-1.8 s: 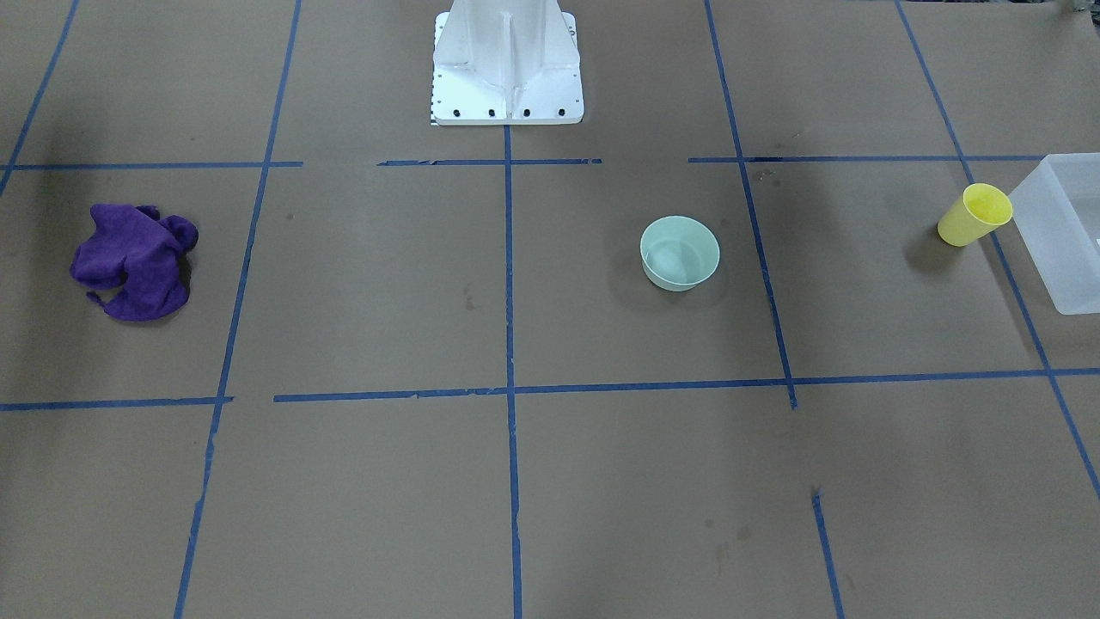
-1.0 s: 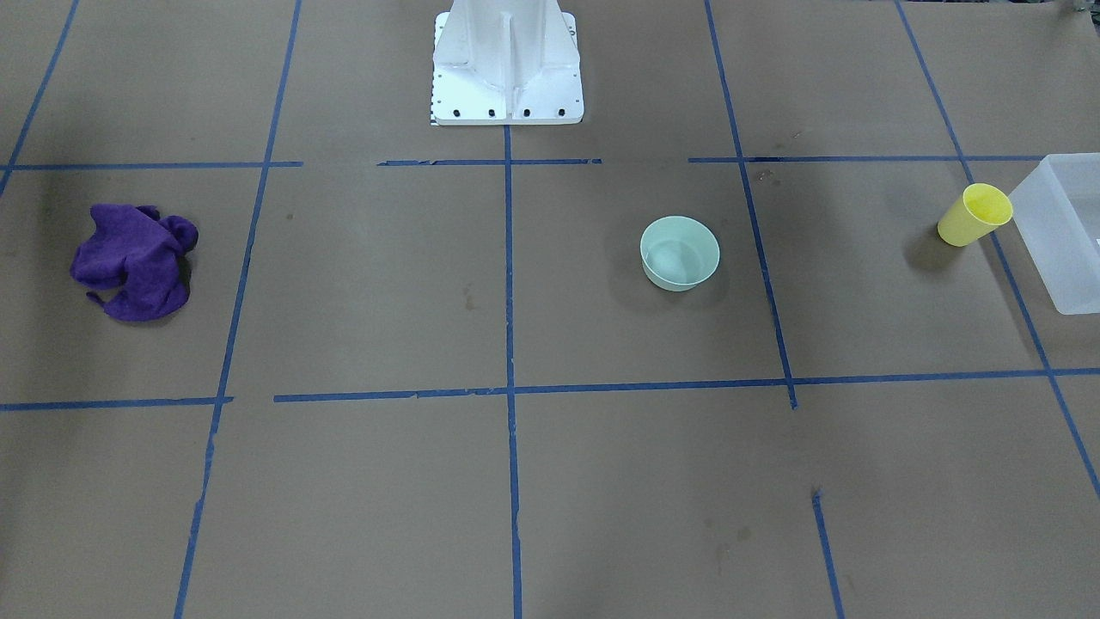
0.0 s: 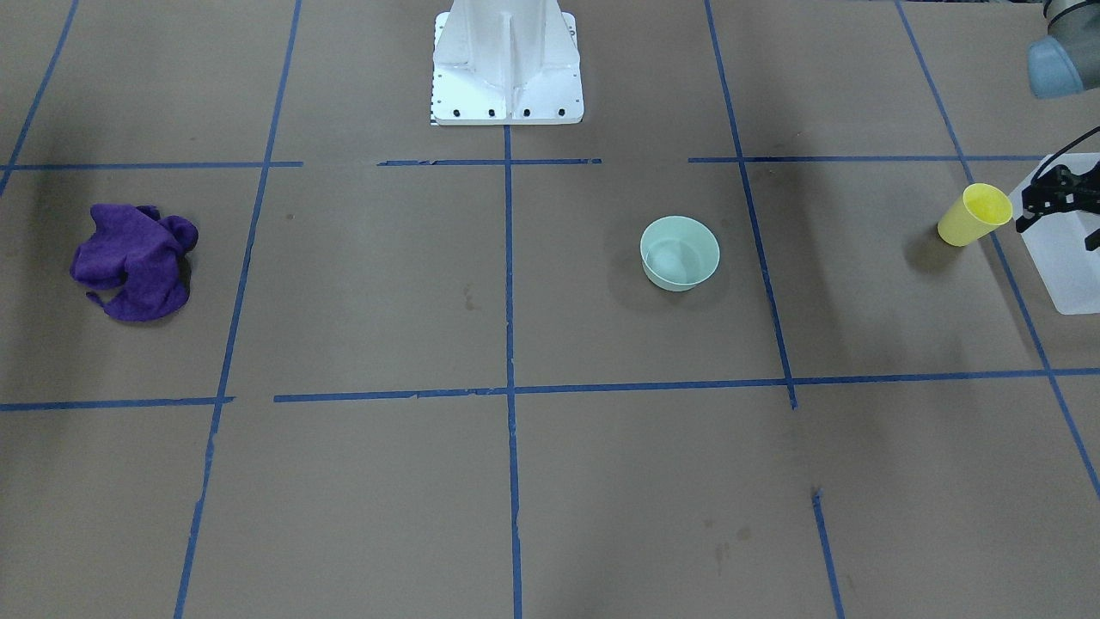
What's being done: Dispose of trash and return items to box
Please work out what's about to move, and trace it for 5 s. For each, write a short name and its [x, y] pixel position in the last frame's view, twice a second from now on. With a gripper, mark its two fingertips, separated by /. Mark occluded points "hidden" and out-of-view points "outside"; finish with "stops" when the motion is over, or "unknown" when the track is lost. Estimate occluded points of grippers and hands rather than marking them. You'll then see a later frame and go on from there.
yellow cup: [973, 215] [973, 215] [973, 215] [973, 215] [971, 215] hidden hidden hidden hidden [1097, 225] [1097, 225]
robot's left gripper: [1063, 239]/[1002, 222] [1046, 220]/[988, 204] [1038, 218]/[983, 203] [1019, 226]/[979, 213] [995, 222]/[993, 221] [1051, 218]/[1049, 218] outside outside outside outside outside
robot's right gripper: outside outside outside outside outside [42, 240]/outside [94, 237]/[32, 257] [108, 237]/[46, 256] [110, 241]/[47, 261] [120, 244]/[56, 264] [142, 250]/[78, 267]

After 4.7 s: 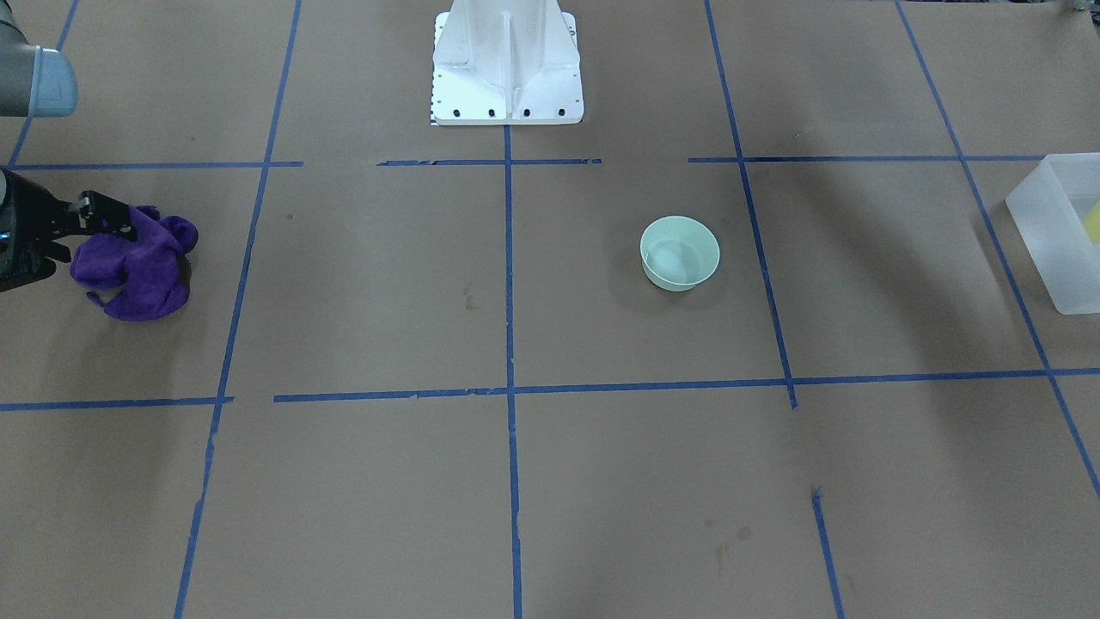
purple cloth: [136, 261] [136, 262] [137, 262] [137, 263] [81, 263] [17, 263] hidden hidden hidden hidden hidden
pale green bowl: [679, 253] [679, 253] [679, 253] [679, 253] [679, 253] [679, 253] [679, 253] [679, 253] [680, 251] [684, 245] [791, 255]
robot's left gripper: outside outside outside [1086, 236]/[1021, 221] [940, 225]/[881, 215] [804, 239]/[749, 236] [756, 256]/[703, 256] [726, 255]/[689, 254] [712, 257]/[699, 257] [713, 251]/[711, 251] [882, 269]/[879, 268]
robot's right gripper: [130, 245]/[66, 264] [146, 252]/[82, 268] [162, 262]/[102, 271] [137, 268]/[116, 270] [77, 266]/[74, 267] outside outside outside outside outside outside

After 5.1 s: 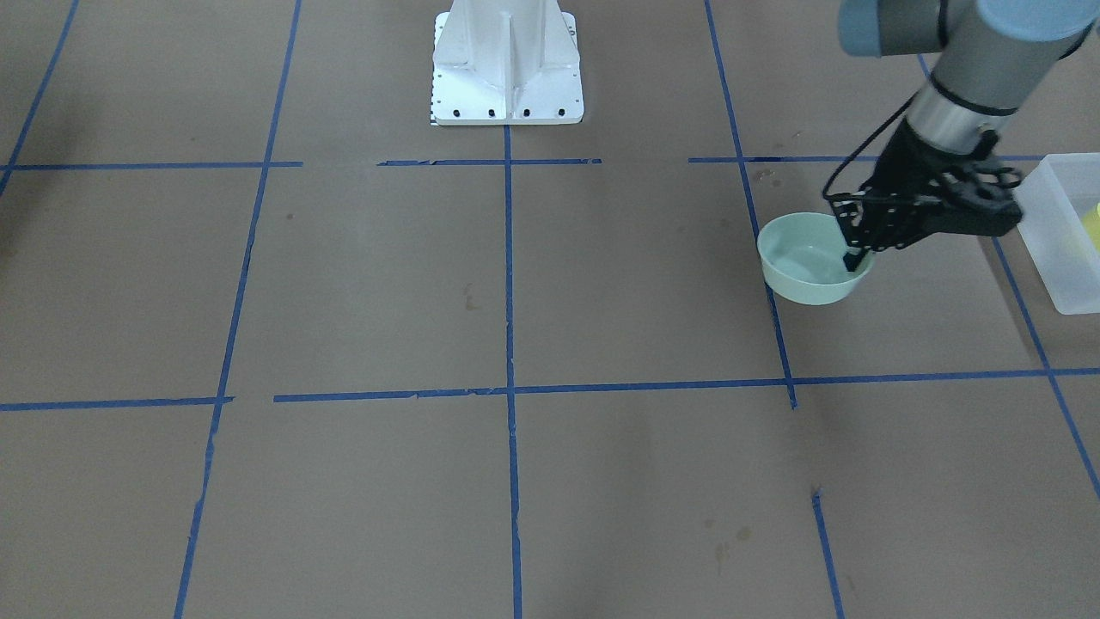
robot's left gripper: [937, 269]/[935, 269] outside outside outside outside outside outside outside/[1070, 195] [1080, 196]/[1018, 186] outside/[1053, 208] outside

